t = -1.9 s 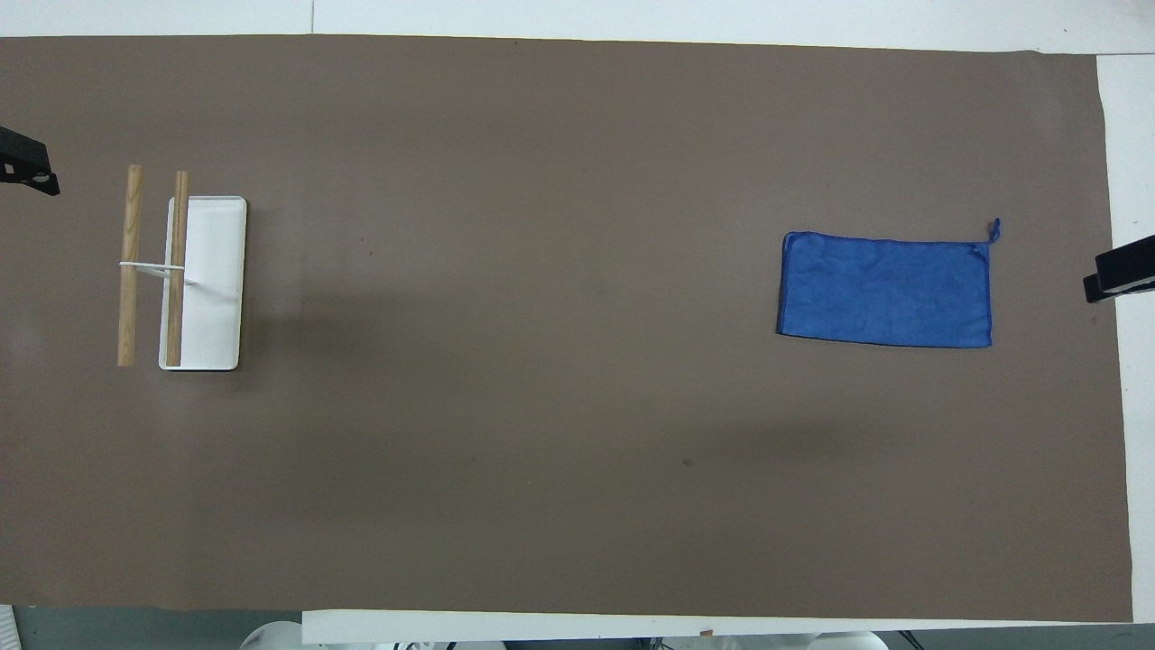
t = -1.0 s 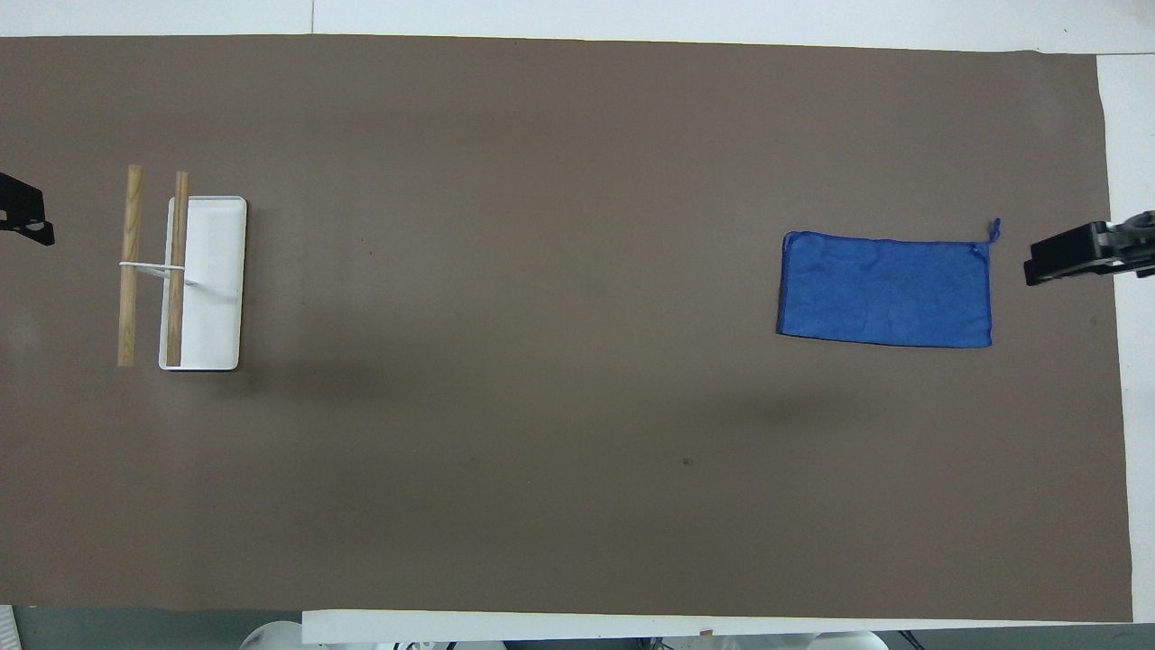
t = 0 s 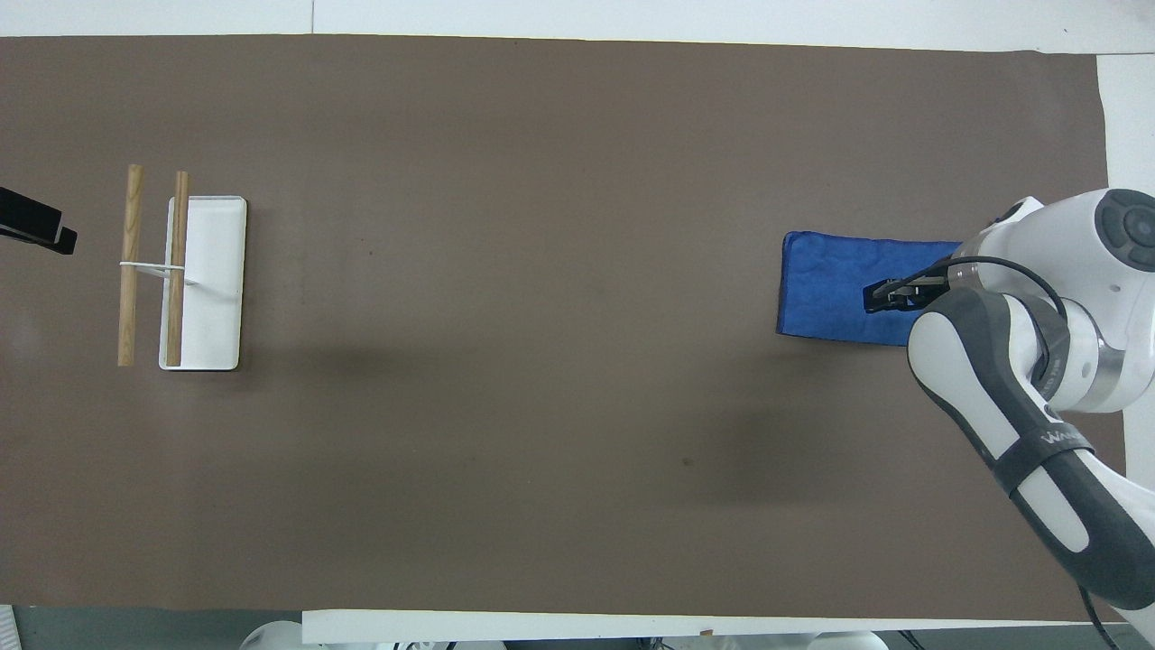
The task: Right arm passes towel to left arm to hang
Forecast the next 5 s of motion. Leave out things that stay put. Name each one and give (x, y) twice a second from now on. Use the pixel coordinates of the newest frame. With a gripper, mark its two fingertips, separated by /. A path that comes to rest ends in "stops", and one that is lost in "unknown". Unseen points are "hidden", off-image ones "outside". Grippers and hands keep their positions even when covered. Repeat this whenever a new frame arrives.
blue towel: (886, 289) (886, 289) (886, 289) (886, 289) (883, 291) (855, 292) (738, 282) (583, 305) (525, 309) (511, 312) (508, 315)
robot's left gripper: (62, 242)/outside (60, 242)/outside (58, 243)/outside (57, 243)/outside (56, 242)/outside (83, 204)/outside (266, 201)/(206, 258) (403, 201)/(366, 267) (466, 250)/(431, 315) (474, 268)/(448, 318) (460, 264)/(448, 289)
robot's right gripper: (928, 305)/(869, 305) (922, 320)/(868, 318) (917, 331)/(869, 328) (911, 329)/(870, 327) (895, 326)/(884, 326) (882, 312)/(879, 312) (753, 283)/(751, 282) (573, 294)/(571, 291) (533, 294)/(532, 291) (530, 295)/(529, 292) (525, 300)/(523, 296)

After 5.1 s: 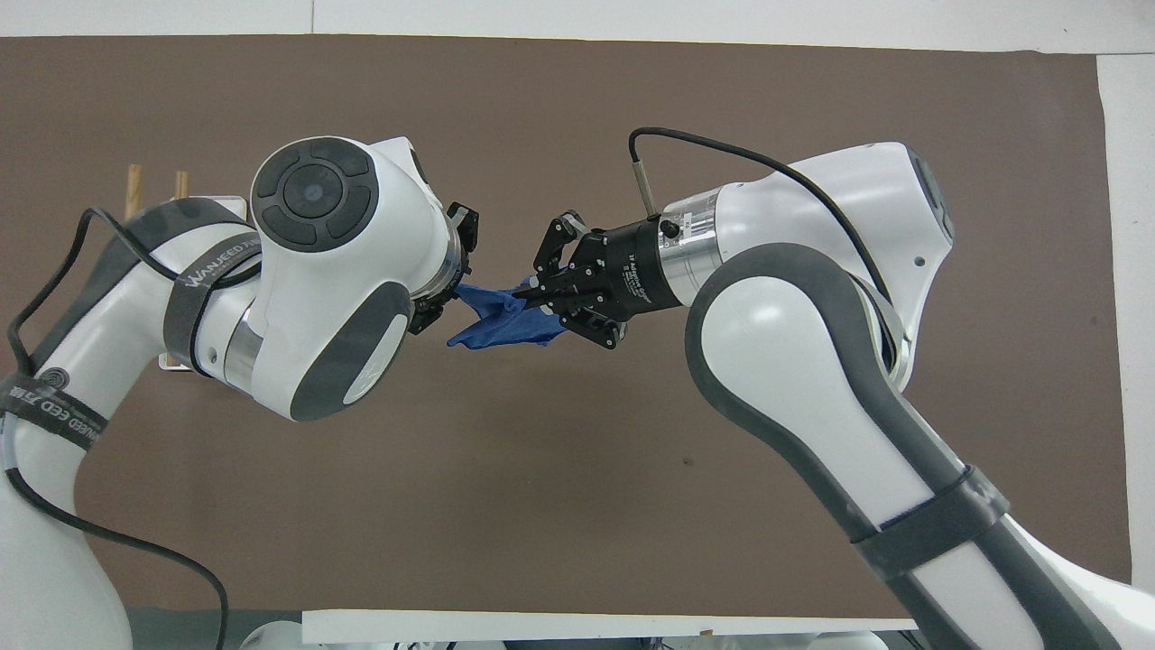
blue towel: (507, 316) (504, 317) (487, 311) (374, 250) (208, 214) (161, 205) (162, 209) (165, 211) stops
robot's left gripper: (458, 271)/(447, 292) (437, 280)/(436, 282) (423, 252)/(422, 253) (309, 211)/(308, 212) (112, 157)/(111, 159) (24, 172)/(23, 174) (22, 217)/(20, 218) (10, 222)/(9, 223) (62, 223)/(60, 224) (76, 222)/(72, 225) (44, 171)/outside
robot's right gripper: (524, 300)/(523, 297) (519, 300)/(517, 297) (558, 316)/(531, 279) (774, 256)/(699, 233) (999, 253)/(899, 250) outside/(1058, 295) outside/(1068, 319) outside/(1064, 325) outside/(1061, 327) outside/(1073, 303) outside/(1084, 288)

